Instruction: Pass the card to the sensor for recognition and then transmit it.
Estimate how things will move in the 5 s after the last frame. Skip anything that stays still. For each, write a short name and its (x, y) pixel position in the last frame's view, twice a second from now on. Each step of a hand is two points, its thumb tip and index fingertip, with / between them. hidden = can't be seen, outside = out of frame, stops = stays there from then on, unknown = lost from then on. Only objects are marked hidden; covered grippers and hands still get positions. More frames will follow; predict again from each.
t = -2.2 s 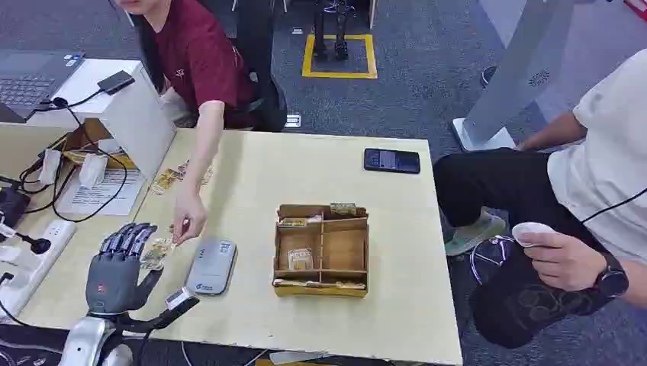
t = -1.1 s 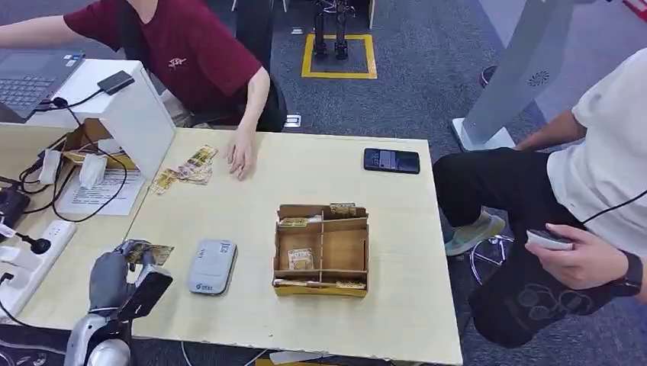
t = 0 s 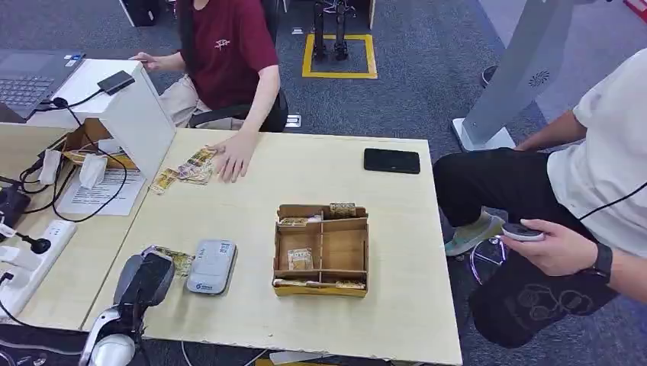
illustrated gold card: (171, 261) (174, 266) (177, 271) (173, 271) (161, 260) (167, 260) (191, 266) (200, 261) (201, 265) (203, 268) (208, 268)
grey card reader: (212, 267) (217, 267) (220, 267) (222, 267) (226, 267) stops
pile of illustrated cards: (197, 166) (193, 166) (187, 163) (177, 150) stops
round grey and white device: (523, 233) (515, 236) (511, 239) (526, 237) (538, 228) (533, 207) (516, 203) (502, 215) (501, 217) (510, 209) (531, 192)
dark smartphone: (133, 61) (142, 62) (149, 61) (145, 55) (147, 56) (156, 68) (152, 75) (144, 62) (141, 53) stops
five-fingered robot hand: (165, 260)/(156, 249) (169, 264)/(159, 253) (173, 269)/(162, 257) (172, 268)/(161, 258) (159, 257)/(147, 253) (166, 257)/(153, 252) (190, 264)/(182, 255) (198, 259)/(188, 250) (199, 263)/(187, 254) (200, 265)/(188, 255) (205, 265)/(193, 256)
right hand of person in red (as seen in image): (207, 148)/(215, 172) (197, 159)/(205, 174) (186, 164)/(193, 172) (172, 149)/(179, 158) (170, 150)/(180, 159) (185, 172)/(189, 179) (201, 188)/(203, 197) (200, 181)/(202, 195) stops
left hand of person in red (as seen in image): (135, 56)/(129, 60) (142, 56)/(139, 62) (150, 54)/(148, 63) (158, 45)/(152, 59) (154, 51)/(153, 60) (154, 52)/(151, 67) (148, 60)/(144, 70) (146, 48)/(139, 60) (151, 44)/(137, 56) (156, 43)/(138, 54) (157, 45)/(139, 56)
hand of person in white: (522, 221)/(501, 239) (513, 225)/(495, 243) (510, 228)/(492, 245) (526, 225)/(504, 242) (539, 217)/(514, 232) (534, 197)/(510, 210) (516, 193)/(494, 206) (503, 205)/(483, 217) (502, 209)/(483, 223) (512, 202)/(491, 215) (536, 182)/(507, 190)

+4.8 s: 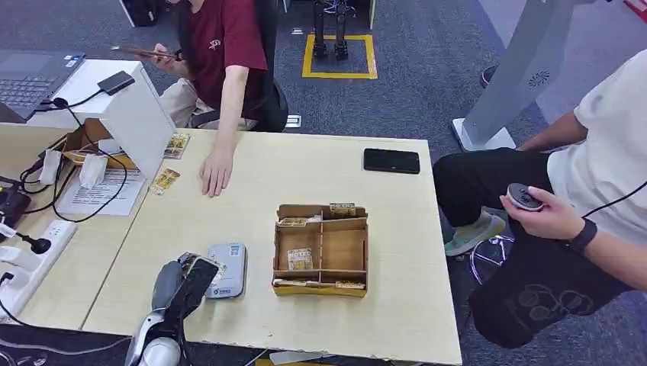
illustrated gold card: (204, 268) (213, 268) (172, 225) (167, 210) (171, 203) (173, 197) (193, 195) (184, 143) (178, 141) (175, 145) (175, 145)
round grey and white device: (525, 197) (541, 184) (503, 159) (492, 156) (488, 158) (485, 161) (514, 156) (600, 150) (601, 156) (582, 160) (559, 165)
dark smartphone: (143, 52) (141, 53) (138, 57) (140, 63) (142, 69) (145, 74) (143, 71) (144, 67) (135, 59) (132, 57) (133, 53)
five-fingered robot hand: (201, 265)/(189, 255) (210, 264)/(199, 258) (167, 223)/(161, 217) (163, 210)/(158, 202) (169, 203)/(164, 194) (174, 197)/(168, 188) (187, 207)/(164, 173) (203, 217)/(160, 168) (234, 274)/(213, 210) (249, 306)/(244, 246) (254, 308)/(264, 256)
right hand of person in red (as seen in image): (200, 177)/(204, 193) (200, 177)/(204, 193) (203, 177)/(206, 192) (198, 181)/(202, 196) (191, 186)/(197, 201) (192, 191)/(189, 205) (211, 188)/(205, 198) (197, 139)/(199, 146) (188, 135)/(191, 143) (179, 152)/(182, 162) (169, 172)/(177, 185)
left hand of person in red (as seen in image): (158, 44)/(141, 56) (156, 45)/(136, 57) (151, 49)/(141, 60) (147, 53)/(141, 63) (144, 58)/(140, 67) (139, 60)/(139, 69) (133, 56)/(136, 67) (135, 55)/(137, 66) (140, 48)/(135, 59) (142, 45)/(134, 58) (148, 45)/(133, 52)
hand of person in white: (529, 189)/(501, 197) (546, 172)/(516, 180) (517, 154)/(482, 156) (507, 152)/(472, 154) (501, 153)/(468, 156) (496, 154)/(465, 158) (526, 152)/(490, 153) (603, 145)/(578, 142) (603, 152)/(581, 150) (586, 156)/(564, 156) (566, 160)/(544, 160)

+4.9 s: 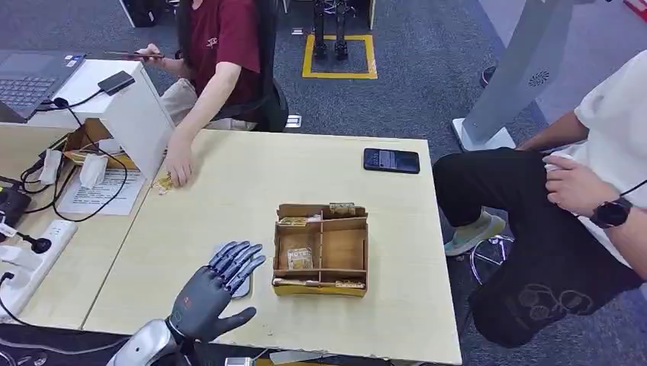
small yellow card: (166, 182) (176, 181) (185, 132) (174, 146) stops
round grey and white device: (559, 164) (560, 172) (564, 172) (568, 168) (561, 166) (553, 165) (545, 165) (537, 166) (533, 165) (530, 163) (528, 163)
five-fingered robot hand: (255, 310)/(265, 258) (250, 300)/(263, 251) (249, 302)/(261, 252) (247, 310)/(258, 260) (254, 318)/(266, 267) (261, 324)/(274, 272) (265, 324)/(277, 271) (269, 323)/(280, 270) (271, 321)/(280, 267) stops
right hand of person in red (as seen in image): (167, 172)/(176, 185) (180, 175)/(183, 183) (186, 131)/(188, 136) (170, 140)/(169, 147) (170, 137)/(166, 148) (171, 136)/(164, 150) (170, 136)/(164, 153) (170, 136)/(165, 155) (171, 135)/(164, 154) stops
left hand of person in red (as seen in image): (150, 45)/(135, 54) (141, 41)/(123, 47) (136, 38)/(119, 50) (135, 45)/(123, 56) (137, 48)/(127, 58) (137, 51)/(130, 61) (132, 52)/(130, 62) (128, 54)/(130, 64) stops
hand of person in white: (566, 159)/(544, 159) (566, 167)/(544, 166) (571, 168)/(551, 166) (574, 164)/(555, 161) (566, 162)/(548, 160) (557, 161)/(540, 160) (548, 163)/(530, 161) (540, 164)/(521, 162) (537, 163)/(517, 160) (534, 162)/(514, 159) (533, 162)/(512, 159)

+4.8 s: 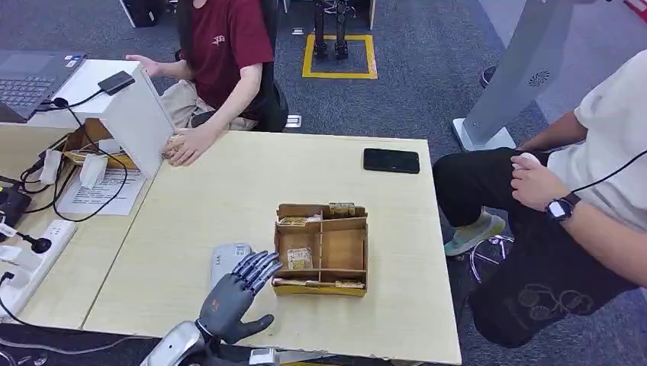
round grey and white device: (528, 163) (528, 163) (528, 163) (527, 164) (526, 166) (527, 167) (527, 167) (532, 166) (545, 165) stops
five-fingered robot hand: (273, 317)/(281, 264) (273, 316)/(280, 262) (273, 315)/(280, 260) (275, 314)/(281, 262) (274, 305)/(283, 273) (269, 293)/(277, 292) (269, 300)/(276, 287) (267, 307)/(271, 261) (265, 312)/(269, 258) (265, 318)/(269, 264) (269, 324)/(273, 269)
right hand of person in red (as seen in image): (173, 132)/(164, 151) (176, 132)/(173, 153) (178, 131)/(180, 155) (178, 131)/(178, 153) (175, 133)/(174, 152) (168, 141)/(164, 154) (161, 145)/(161, 157) (160, 143)/(163, 158) (166, 141)/(164, 157) (171, 139)/(164, 155) (195, 148)/(194, 163)
left hand of person in red (as seen in image): (126, 57)/(129, 66) (127, 58)/(131, 67) (130, 59)/(133, 68) (137, 62)/(137, 71) (138, 62)/(138, 71) (133, 59)/(136, 68) (125, 58)/(131, 66) (125, 58)/(131, 66) (133, 61)/(136, 69) (140, 64)/(140, 73) (141, 66)/(142, 75)
hand of person in white: (533, 162)/(512, 159) (533, 162)/(512, 159) (534, 162)/(512, 159) (533, 164)/(511, 162) (532, 166)/(511, 164) (533, 167)/(511, 165) (532, 166)/(510, 163) (537, 166)/(516, 162) (550, 163)/(531, 160) (557, 161)/(539, 158) (553, 161)/(533, 157)

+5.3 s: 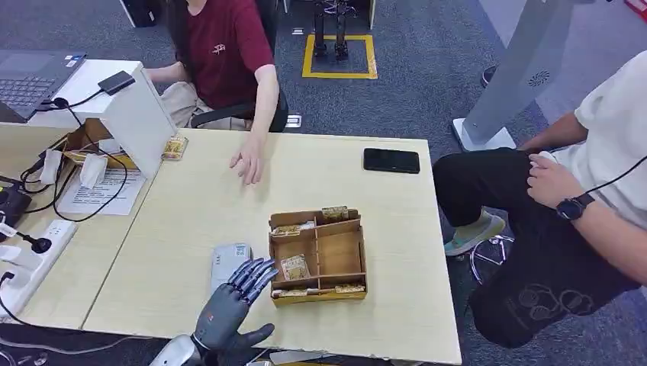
small yellow card: (290, 293) (290, 293) (289, 292) (285, 288) (281, 285) (281, 285) (281, 285) (279, 286) (276, 287) (257, 274) (228, 253)
round grey and white device: (545, 162) (539, 162) (535, 163) (530, 165) (523, 167) (521, 167) (520, 169) (522, 168) (524, 168) (530, 158) (538, 141)
five-fingered robot hand: (273, 327)/(278, 270) (277, 327)/(283, 269) (280, 327)/(286, 269) (281, 325)/(286, 267) (280, 323)/(284, 266) (278, 319)/(282, 264) (275, 315)/(280, 262) (269, 304)/(275, 271) (263, 293)/(271, 280) (249, 275)/(259, 271) (230, 252)/(242, 250)
right hand of person in red (as seen in image): (231, 166)/(240, 176) (251, 193)/(262, 196) (265, 213)/(277, 210) (268, 217)/(280, 213) (267, 214)/(279, 211) (272, 208)/(284, 213) stops
hand of person in white: (549, 161)/(530, 157) (544, 161)/(524, 158) (540, 163)/(519, 159) (535, 164)/(514, 161) (528, 166)/(505, 163) (526, 166)/(504, 163) (526, 168)/(504, 164) (529, 168)/(507, 165) (532, 169)/(510, 165) (541, 159)/(515, 156) (553, 144)/(521, 139)

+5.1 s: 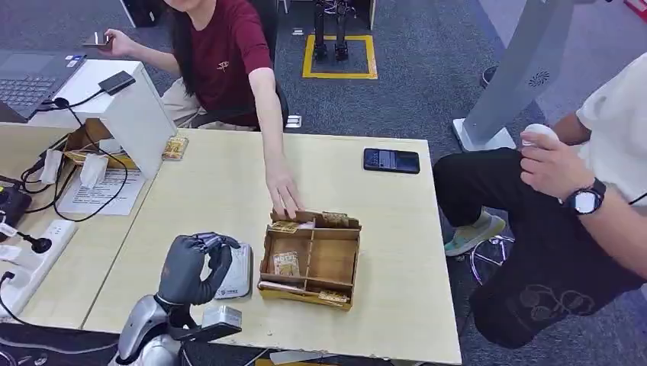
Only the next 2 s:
small yellow card: (222, 249) (199, 224) (191, 213) (188, 207) (177, 183)
round grey and white device: (540, 138) (510, 150) (507, 154) (532, 183) (595, 255)
five-fingered robot hand: (226, 248)/(239, 246) (202, 221)/(214, 219) (189, 209)/(199, 207) (189, 214)/(192, 203) (190, 219)/(173, 188)
right hand of person in red (as seen in image): (274, 206)/(281, 214) (210, 197)/(239, 208) (168, 196)/(199, 218) (170, 191)/(195, 213) (169, 168)/(186, 192)
hand of person in white: (555, 141)/(522, 135) (526, 152)/(494, 149) (523, 155)/(489, 150) (541, 179)/(511, 179) (588, 239)/(569, 256)

